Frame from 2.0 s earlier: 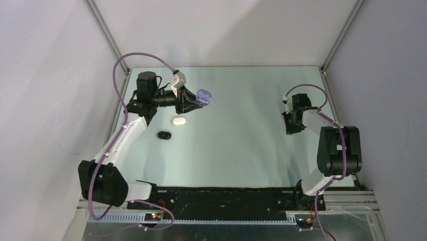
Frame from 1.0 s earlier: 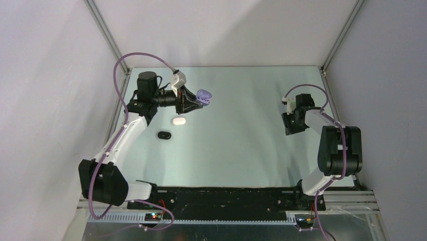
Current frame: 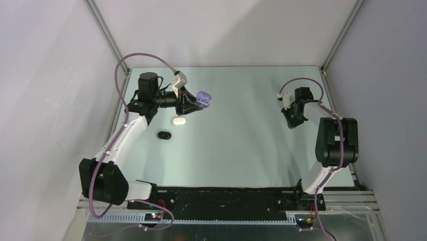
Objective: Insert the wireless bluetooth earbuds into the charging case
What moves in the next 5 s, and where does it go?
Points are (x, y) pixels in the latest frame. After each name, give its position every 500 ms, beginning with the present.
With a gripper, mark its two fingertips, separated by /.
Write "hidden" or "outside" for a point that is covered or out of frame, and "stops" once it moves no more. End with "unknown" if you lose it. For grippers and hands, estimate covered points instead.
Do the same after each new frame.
purple earbud: hidden (286, 136) (281, 136) (280, 129) (280, 129) (280, 129) (280, 129) (280, 129) (278, 130) (275, 132) (275, 132)
robot's right gripper: (290, 127)/(291, 126) (288, 130)/(289, 130) (277, 139)/(279, 139) (272, 110)/(276, 109) (279, 121)/(281, 119) (282, 128)/(284, 127) (279, 127)/(281, 125) (281, 127)/(283, 125) (278, 128)/(280, 126) stops

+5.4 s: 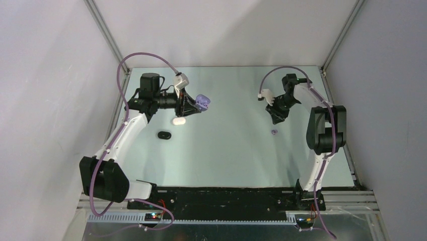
purple earbud: (274, 132) (274, 131) (273, 133) (272, 134) (272, 134) (272, 134) (269, 134) (264, 134) (261, 133) (252, 128) hidden
robot's left gripper: (200, 107)/(201, 110) (199, 109)/(200, 112) (199, 108)/(201, 111) (200, 106)/(201, 109) (200, 106)/(201, 109) (199, 107)/(201, 110) (199, 107)/(201, 110) (199, 107)/(201, 110) (199, 107)/(200, 110) (201, 108)/(202, 111) (209, 115)/(210, 117)
robot's right gripper: (274, 123)/(275, 121) (272, 128)/(272, 125) (274, 130)/(274, 127) (275, 138)/(276, 135) (277, 138)/(278, 137) (274, 135)/(275, 134) (272, 135)/(274, 134) (266, 135)/(267, 134) (262, 133)/(262, 133) (255, 121)/(255, 121) (232, 110)/(232, 110)

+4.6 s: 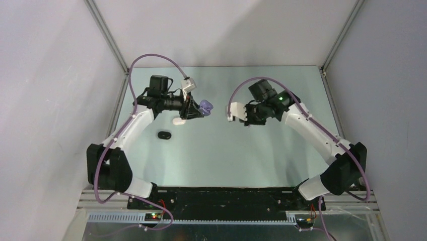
robot's right gripper: (250, 121)/(250, 121) (226, 109)/(226, 109) (217, 108)/(217, 108) (212, 108)/(212, 108) (211, 106)/(211, 106) stops

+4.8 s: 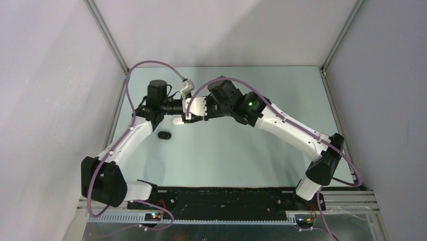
robot's right gripper: (209, 105)/(209, 105) (209, 105)/(209, 105) (209, 105)/(209, 105) (209, 105)/(209, 105) (209, 107)/(209, 103) (213, 105)/(214, 96) (226, 99)/(232, 88) (208, 106)/(214, 96) (204, 104)/(211, 94) stops

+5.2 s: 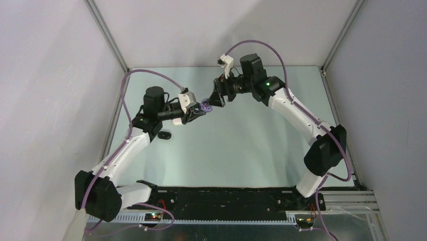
robot's right gripper: (207, 103)/(214, 95) (207, 103)/(214, 95) (209, 101)/(216, 94) (217, 97)/(218, 95) (212, 104)/(213, 102) (208, 105)/(209, 102) (208, 102)/(208, 102) (206, 108)/(206, 108) stops

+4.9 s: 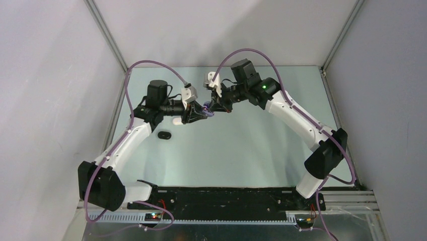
robot's right gripper: (208, 110)/(208, 110) (209, 109)/(209, 109) (209, 109)/(209, 109) (209, 109)/(209, 109) (209, 115)/(209, 108) (219, 109)/(221, 99) (212, 112)/(214, 102) (209, 112)/(210, 102) (207, 113)/(209, 104) stops

